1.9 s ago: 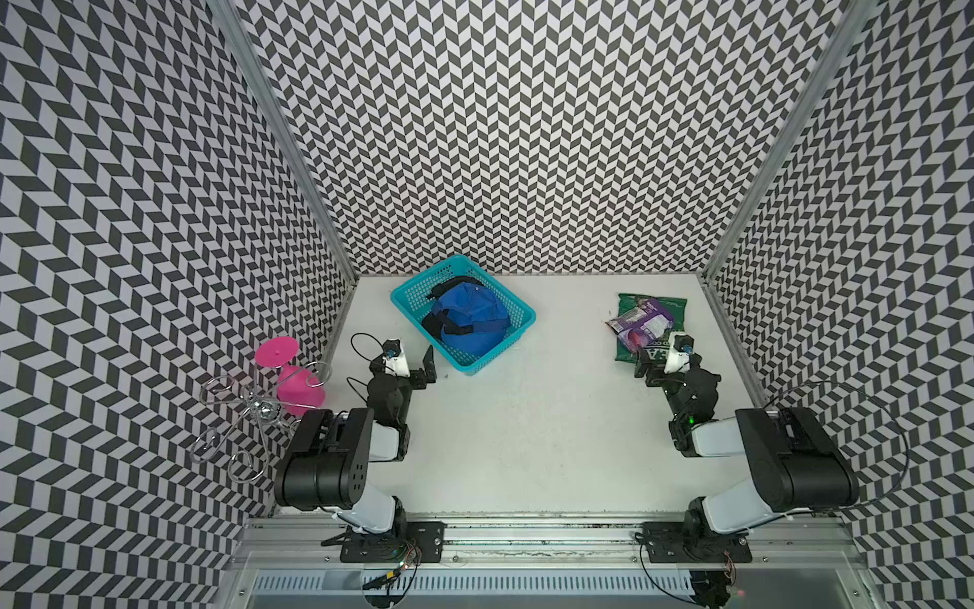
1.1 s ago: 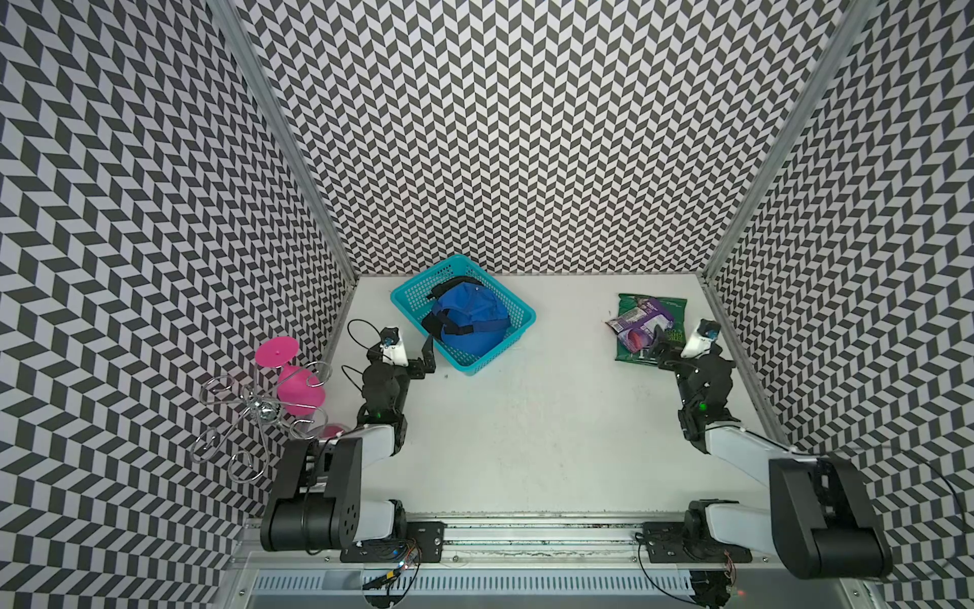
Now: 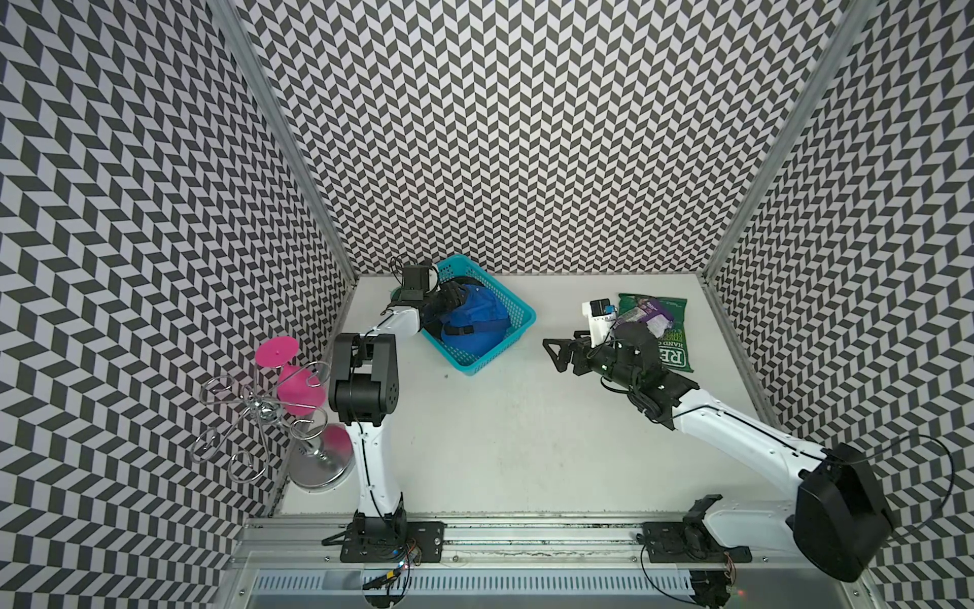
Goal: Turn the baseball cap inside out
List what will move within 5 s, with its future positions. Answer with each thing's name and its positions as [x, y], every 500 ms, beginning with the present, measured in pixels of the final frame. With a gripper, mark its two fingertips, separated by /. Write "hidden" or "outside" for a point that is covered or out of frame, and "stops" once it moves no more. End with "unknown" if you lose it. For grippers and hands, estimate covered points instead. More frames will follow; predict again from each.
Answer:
blue baseball cap: [473, 318] [473, 319] [489, 311] [514, 312] [539, 320] [554, 313] [568, 335] [577, 356] [573, 353] [567, 344] [541, 309]
robot's left gripper: [453, 301]/[469, 292] [461, 303]/[462, 303] [470, 272]/[471, 272] [520, 285]/[521, 286] [529, 300]/[530, 301] [495, 302]/[519, 314] [485, 308]/[506, 315] [532, 325]/[537, 341] [539, 344]/[540, 358] [543, 326]/[542, 329] [516, 290]/[517, 290]
robot's right gripper: [544, 342]/[573, 334] [548, 338]/[580, 332] [559, 319]/[591, 310] [532, 321]/[559, 300] [534, 331]/[551, 316] [555, 310]/[557, 309] [584, 319]/[584, 317] [596, 339]/[595, 336] [601, 334]/[600, 332] [596, 328]/[596, 325] [610, 308]/[638, 287]

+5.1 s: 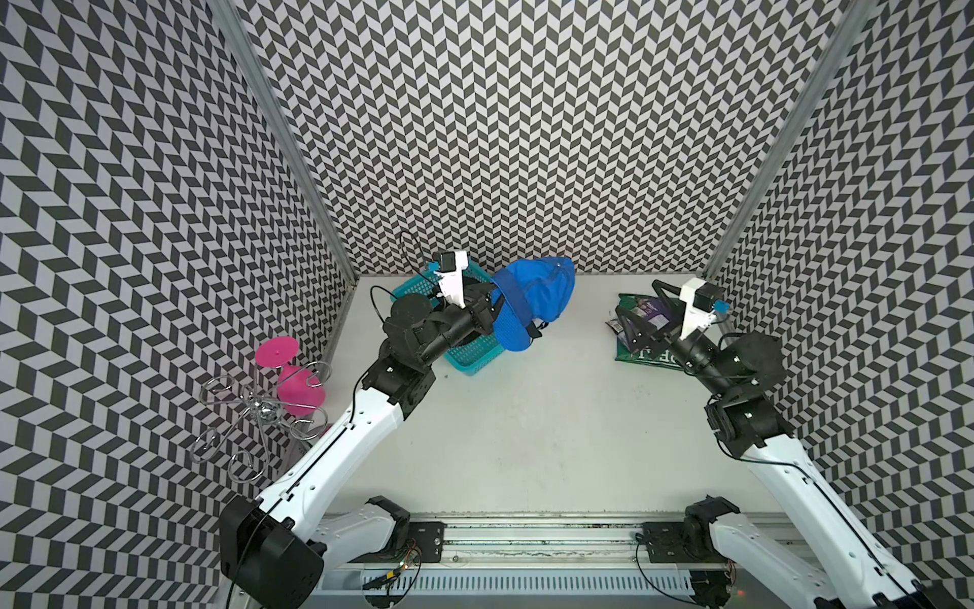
blue baseball cap: [533, 298] [550, 307] [559, 308] [565, 301] [569, 296] [574, 299] [577, 307] [568, 316] [560, 325] [555, 335] [562, 356]
robot's left gripper: [509, 283]/[510, 283] [534, 289]/[536, 289] [546, 293]/[548, 294] [553, 290]/[554, 290] [553, 286]/[554, 286] [566, 294]/[567, 295] [573, 300]/[575, 301] [566, 301]/[568, 302] [561, 315]/[562, 317] [546, 320]/[548, 321] [542, 327]/[547, 334]
robot's right gripper: [616, 307]/[650, 284] [546, 331]/[587, 298] [543, 316]/[590, 295] [559, 316]/[607, 304] [574, 307]/[626, 299] [589, 299]/[644, 295] [576, 311]/[628, 300] [581, 309]/[635, 300] [569, 305]/[599, 292] [563, 316]/[565, 314] [550, 352]/[551, 350]

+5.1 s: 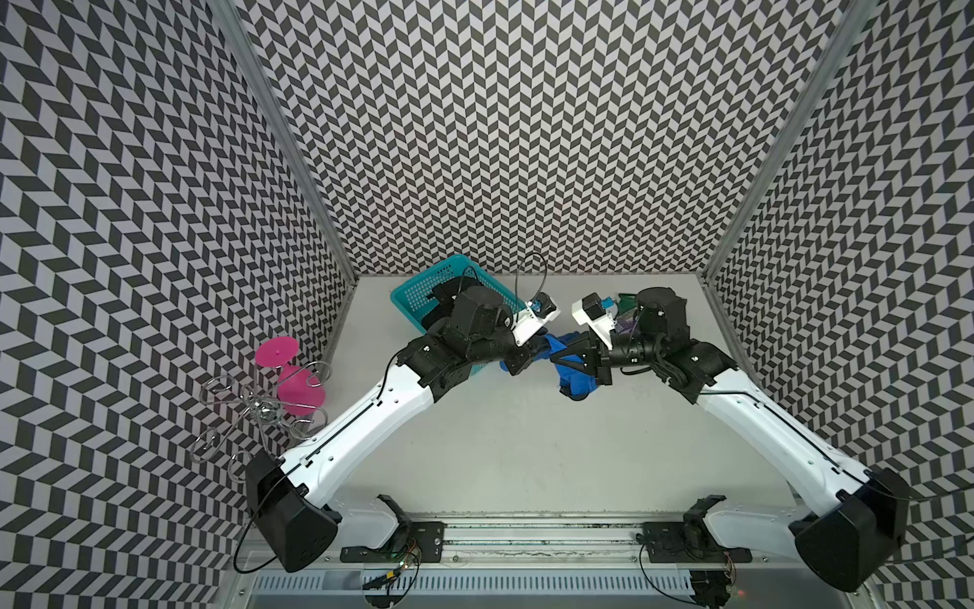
blue baseball cap: [565, 361] [558, 361] [570, 359] [572, 355] [561, 347] [554, 338] [548, 327] [545, 321] [545, 329] [551, 329] [560, 351]
robot's left gripper: [544, 330]/[550, 340] [505, 330]/[536, 355] [541, 339]/[558, 366] [582, 361]/[586, 376] [572, 337]/[573, 337] [549, 308]/[549, 308] [548, 299]/[548, 298] [548, 299]/[549, 299] [546, 302]/[547, 301] [533, 303]/[545, 301] [523, 309]/[540, 324]
robot's right gripper: [550, 359]/[550, 357] [563, 345]/[563, 344] [563, 334]/[563, 334] [565, 335]/[565, 335] [580, 313]/[587, 295] [571, 346]/[605, 311] [566, 333]/[612, 309] [560, 325]/[605, 304] [568, 310]/[609, 293] [558, 298]/[561, 295] [551, 324]/[552, 322]

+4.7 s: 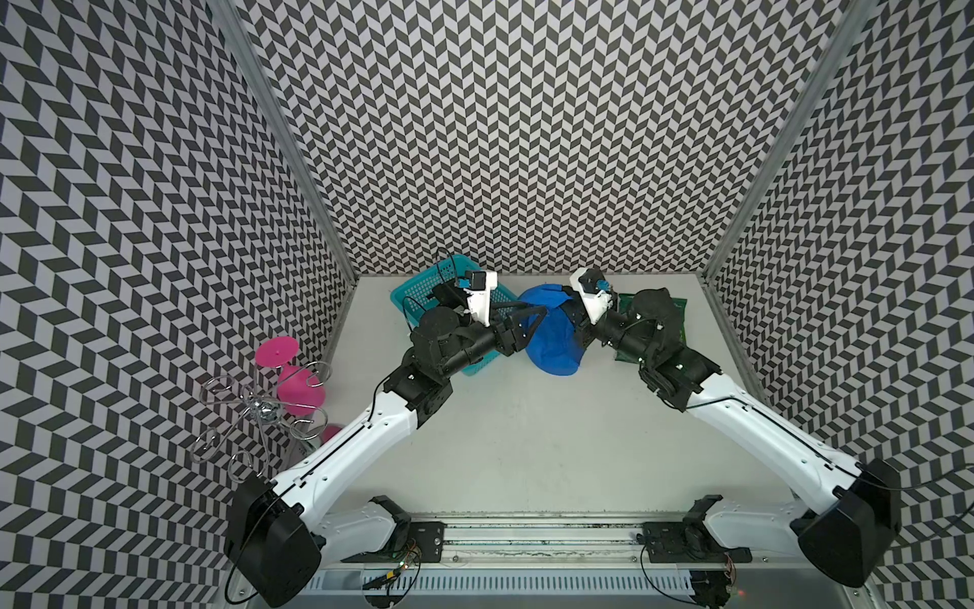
blue baseball cap: [554, 327] [565, 367] [567, 368] [570, 369] [570, 369] [561, 364] [551, 359] [546, 352] [544, 351] [548, 356] [549, 364]
robot's left gripper: [525, 304]/[543, 311] [526, 313]/[546, 335] [542, 330]/[563, 354] [543, 335]/[544, 336] [538, 338]/[539, 340] [537, 362]/[538, 363] [535, 343]/[536, 344] [533, 330]/[534, 331] [534, 326]/[535, 327] [525, 340]/[526, 341] [524, 344]/[525, 344]
robot's right gripper: [555, 298]/[558, 296] [550, 332]/[550, 331] [551, 329]/[552, 328] [568, 341]/[568, 335] [571, 345]/[570, 344] [574, 340]/[573, 337] [612, 323]/[620, 312] [593, 348]/[598, 344] [568, 353]/[568, 349] [579, 335]/[578, 335] [605, 320]/[615, 314]

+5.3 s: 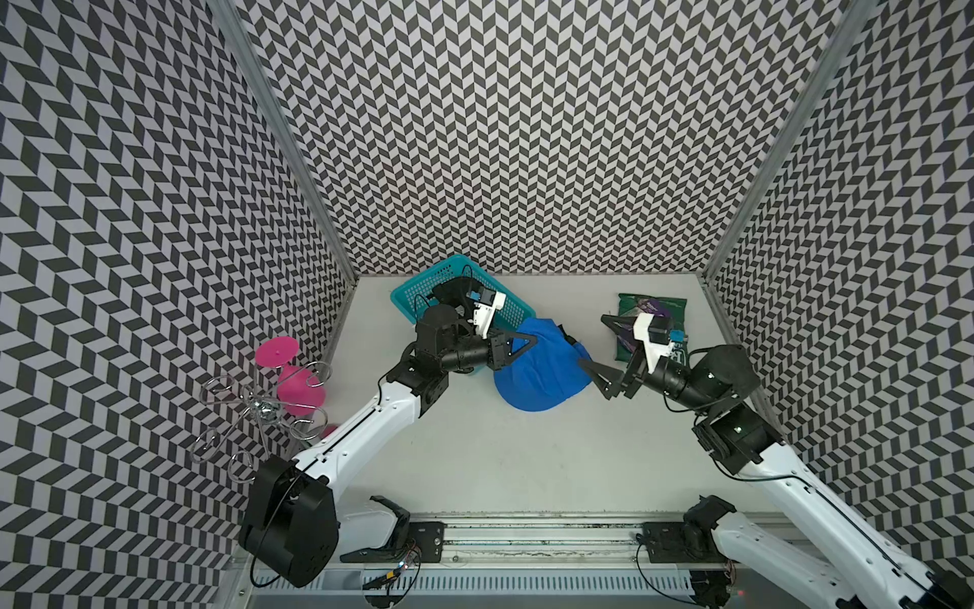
blue baseball cap: [542, 365] [548, 364] [552, 347] [562, 315] [561, 327] [557, 320] [554, 323] stops
robot's left gripper: [534, 341]/[535, 341] [546, 338]/[548, 339] [515, 324]/[536, 335] [500, 344]/[516, 355] [533, 349]/[540, 371] [530, 352]/[530, 353] [534, 359]/[534, 359] [534, 359]/[535, 360] [534, 363]/[534, 364] [532, 364]/[532, 365] [541, 358]/[545, 360]
robot's right gripper: [578, 356]/[602, 318] [544, 359]/[566, 330] [570, 328]/[572, 327] [586, 292]/[586, 291] [589, 290]/[589, 289] [616, 283]/[619, 278] [632, 293]/[639, 293] [590, 300]/[592, 310] [573, 298]/[575, 307] [570, 301]/[570, 301] [585, 303]/[586, 304]

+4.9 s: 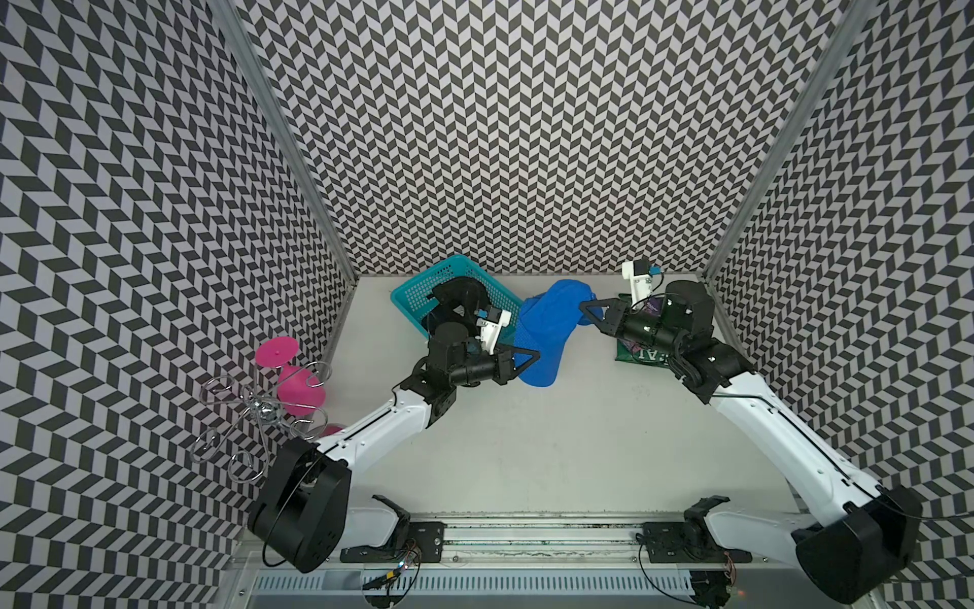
blue baseball cap: [551, 327] [571, 341] [581, 368] [581, 368] [581, 368] [581, 359] [577, 367] [577, 365] [577, 365] [579, 361] [582, 357]
robot's left gripper: [536, 355]/[538, 356] [532, 376]/[552, 378] [518, 366]/[542, 373] [531, 366]/[547, 370] [542, 364]/[552, 365] [552, 324]/[553, 325] [536, 330]/[555, 336] [536, 356]/[553, 359] [541, 351]/[553, 353] [548, 346]/[549, 347] [558, 330]/[559, 331]
robot's right gripper: [581, 304]/[582, 305] [582, 317]/[583, 317] [554, 348]/[577, 346] [578, 341]/[598, 336] [567, 361]/[583, 350] [583, 337]/[584, 336] [562, 354]/[578, 355] [588, 333]/[607, 335] [569, 340]/[581, 341] [567, 330]/[571, 330] [589, 323]/[590, 324]

